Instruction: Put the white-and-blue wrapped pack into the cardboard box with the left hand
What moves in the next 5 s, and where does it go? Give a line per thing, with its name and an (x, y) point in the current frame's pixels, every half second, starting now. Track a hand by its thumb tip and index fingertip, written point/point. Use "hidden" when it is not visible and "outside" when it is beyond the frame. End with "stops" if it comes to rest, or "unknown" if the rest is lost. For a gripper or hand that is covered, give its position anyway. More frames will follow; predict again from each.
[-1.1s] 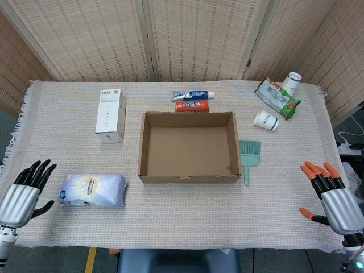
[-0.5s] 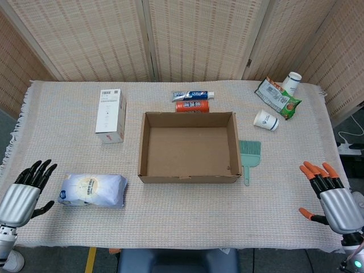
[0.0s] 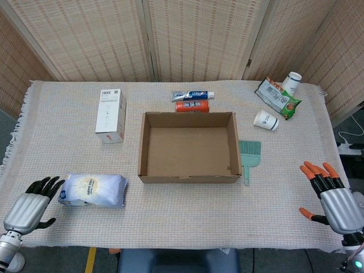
white-and-blue wrapped pack: (93, 190) (93, 190) (93, 190) (93, 190) (90, 192) (77, 184) (69, 156) (135, 152) (182, 154) (194, 148) (191, 145)
left hand: (55, 220)/(64, 181) (79, 214)/(89, 177) (89, 209)/(100, 173) (90, 207)/(101, 172) (90, 206)/(97, 178) (77, 198)/(85, 168) (71, 172)/(78, 139) (133, 168)/(145, 136) (179, 168)/(195, 139) (189, 162)/(206, 132) (185, 159)/(204, 126)
right hand: (300, 209)/(300, 166) (301, 208)/(303, 165) (303, 207)/(305, 164) (303, 206)/(307, 163) (304, 205)/(307, 163) (305, 205)/(308, 162) (305, 205)/(308, 163) (308, 203)/(313, 160) (310, 202)/(316, 159) stops

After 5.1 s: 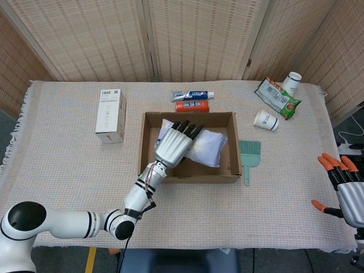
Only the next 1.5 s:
left hand: (184, 159)/(204, 125) (176, 151)/(191, 117) (106, 152)/(105, 113) (60, 176)/(56, 138)
right hand: (312, 201)/(318, 158) (310, 202)/(315, 159) (297, 213)/(295, 171) (299, 212)/(296, 170)

